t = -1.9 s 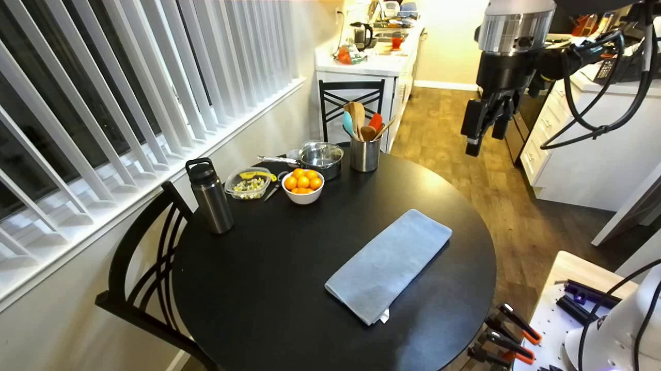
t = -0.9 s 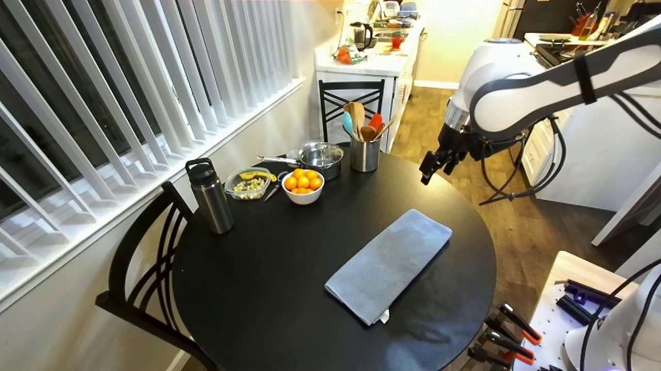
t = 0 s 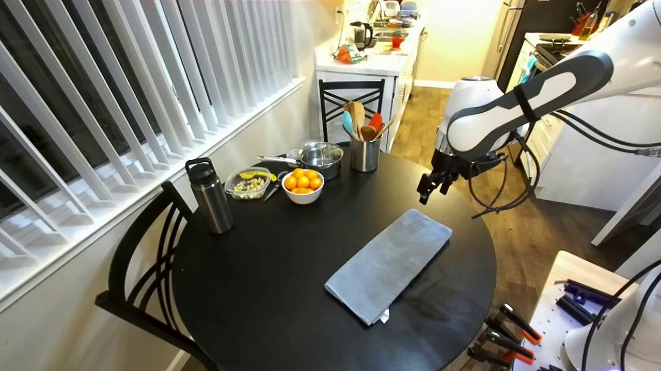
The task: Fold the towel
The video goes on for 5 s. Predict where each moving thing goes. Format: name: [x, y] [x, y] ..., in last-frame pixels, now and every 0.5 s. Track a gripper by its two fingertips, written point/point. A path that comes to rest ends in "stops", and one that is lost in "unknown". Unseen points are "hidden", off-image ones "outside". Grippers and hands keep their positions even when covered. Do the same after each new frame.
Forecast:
gripper: [442, 194]/[423, 203] [428, 201]/[416, 207] [445, 206]/[441, 208] [439, 211]/[435, 213] [434, 210]/[427, 210] [432, 217]/[424, 217] [428, 221]/[420, 221] [419, 227]/[412, 228] [421, 228]/[416, 229] [424, 228]/[422, 228] [426, 222]/[425, 222]

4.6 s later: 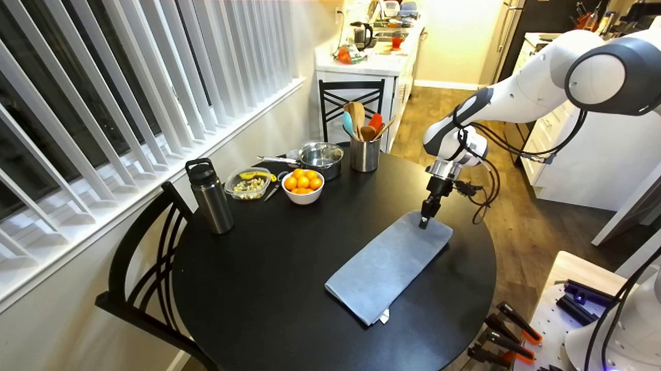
blue towel: [388, 265] [398, 252] [407, 240] [403, 245] [397, 251] [393, 256] [391, 257] stops
gripper: [423, 228]/[423, 228] [427, 217]/[427, 217] [435, 198]/[434, 199] [425, 208]/[424, 209] [404, 222]/[403, 223] [398, 232]/[397, 234] [387, 241]/[385, 243] [382, 245]/[381, 247] [379, 251]/[378, 253] [377, 252]/[375, 254] [380, 249]/[371, 259]

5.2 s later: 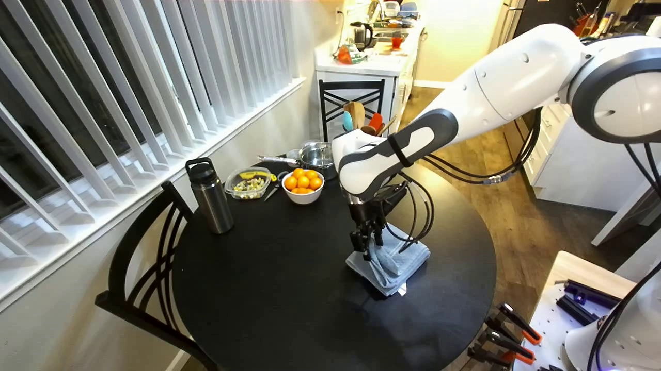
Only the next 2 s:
gripper: [380, 246]/[369, 259] [377, 239]/[363, 256] [381, 232]/[367, 249] [399, 204]/[386, 221] [409, 190]/[395, 206]

